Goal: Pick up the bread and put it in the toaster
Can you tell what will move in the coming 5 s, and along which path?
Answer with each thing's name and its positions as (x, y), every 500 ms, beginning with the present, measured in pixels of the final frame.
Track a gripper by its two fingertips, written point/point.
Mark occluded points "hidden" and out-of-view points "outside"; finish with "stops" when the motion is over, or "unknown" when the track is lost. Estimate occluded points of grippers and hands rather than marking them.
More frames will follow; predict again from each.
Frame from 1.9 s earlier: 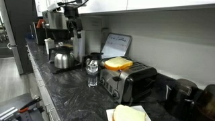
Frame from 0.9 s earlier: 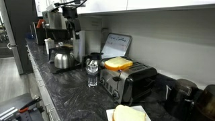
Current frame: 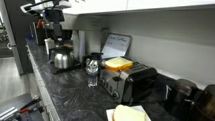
gripper: (62, 45)/(63, 43) (65, 48)/(67, 44) (67, 56)/(74, 48) (67, 56)/(74, 48) (78, 56)/(87, 47) (83, 57)/(93, 47) (83, 58)/(93, 48) (93, 70)/(102, 58) (95, 71)/(103, 59) (96, 68)/(104, 57) (99, 68)/(107, 56)

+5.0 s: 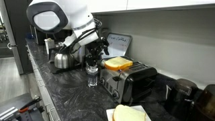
slice of white bread: (119, 63) (119, 63) (119, 63) (119, 63) (119, 63) (119, 63) (119, 63) (121, 63) (122, 60) (125, 58) (125, 58)
gripper: (99, 68)/(107, 56) (99, 69)/(108, 57) (100, 69)/(108, 57) (101, 72)/(111, 60) (102, 74)/(113, 62) (105, 71)/(114, 60) (109, 69)/(113, 64) (111, 65)/(113, 63) (113, 60)/(114, 58) (117, 57)/(118, 55) (125, 49)/(126, 47)

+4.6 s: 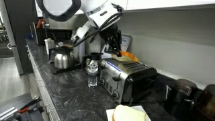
slice of white bread: (125, 57) (125, 58) (125, 59) (125, 59) (125, 59) (129, 56) (133, 52) (136, 49) (137, 53) (139, 52) (137, 53)
gripper: (120, 57)/(121, 55) (125, 50)/(125, 48) (123, 59)/(123, 57) (123, 59)/(123, 57) (123, 58)/(123, 57) (135, 49)/(134, 48) (139, 44)/(138, 44) (136, 46)/(135, 45) (137, 48)/(135, 48) (139, 48)/(137, 48) (138, 46)/(136, 46)

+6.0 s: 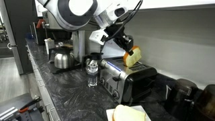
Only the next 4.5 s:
slice of white bread: (132, 57) (131, 52) (131, 50) (132, 51) (132, 52) (132, 53) (131, 55) (131, 56) (132, 64) (131, 66)
gripper: (132, 55)/(130, 54) (133, 47)/(131, 47) (132, 46)/(130, 46) (132, 46)/(130, 46) (134, 46)/(132, 46) (133, 47)/(131, 47) (132, 50)/(130, 50) (131, 51)/(129, 51) (134, 50)/(125, 51) (137, 51)/(123, 51)

